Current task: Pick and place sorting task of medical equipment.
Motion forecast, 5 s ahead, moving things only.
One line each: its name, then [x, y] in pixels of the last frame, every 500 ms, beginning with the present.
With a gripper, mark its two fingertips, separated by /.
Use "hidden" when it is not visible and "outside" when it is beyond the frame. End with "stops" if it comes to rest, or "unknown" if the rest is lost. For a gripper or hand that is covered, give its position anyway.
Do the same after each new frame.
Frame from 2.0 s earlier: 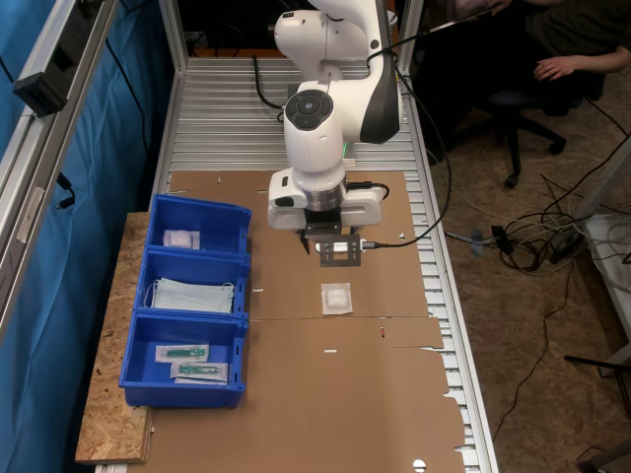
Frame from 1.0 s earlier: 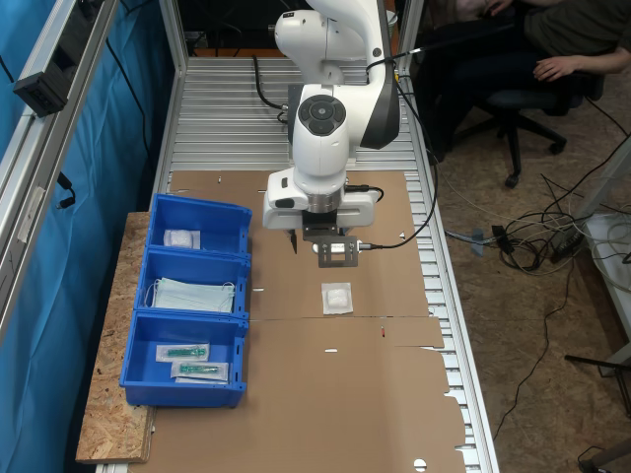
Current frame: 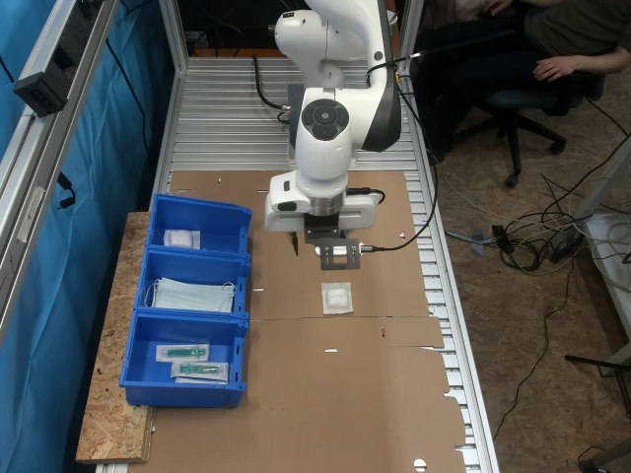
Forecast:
gripper: [297, 252]/[337, 250] [301, 261]/[340, 259] [305, 271]/[341, 269] [311, 278]/[346, 276] [321, 285]/[356, 283] [324, 289]/[358, 287] [323, 295]/[356, 293] [322, 298]/[355, 296] stops

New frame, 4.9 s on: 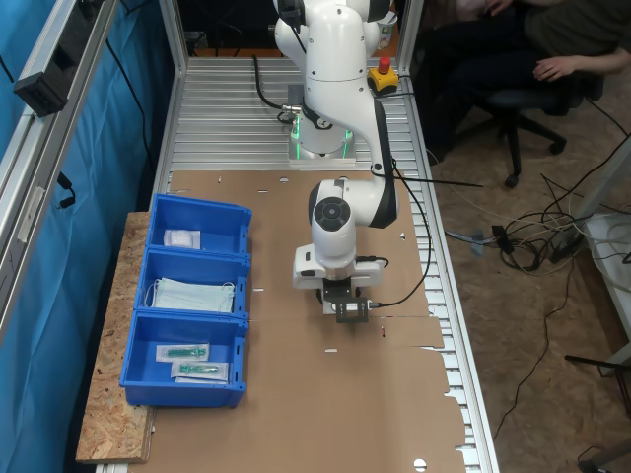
white gauze packet: [337, 299] [338, 299] [339, 300] [339, 301] [336, 299] [320, 290] [290, 269] [261, 251] [233, 237] [210, 228] [204, 226]
gripper: [322, 301]/[355, 300] [322, 301]/[355, 300] [330, 301]/[346, 300] [336, 301]/[340, 301] [336, 301]/[341, 301] [319, 294]/[324, 294] [289, 272]/[294, 272] [257, 249]/[262, 250] [230, 235]/[235, 237] [208, 224]/[212, 226] [202, 221]/[206, 223]

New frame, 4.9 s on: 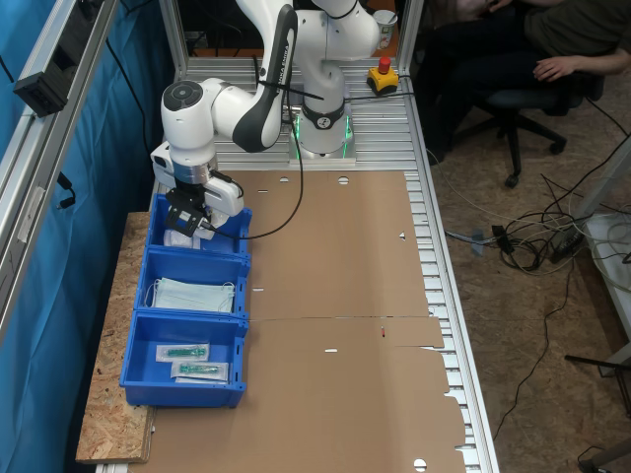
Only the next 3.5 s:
white gauze packet: [203, 225] [208, 231] [212, 238] [217, 242] stops
gripper: [203, 221]/[207, 223] [201, 220]/[205, 222] [197, 218]/[209, 224] [189, 215]/[217, 228] [199, 221]/[230, 234] [241, 238]/[278, 245] [286, 248]/[326, 249] [308, 245]/[347, 243]

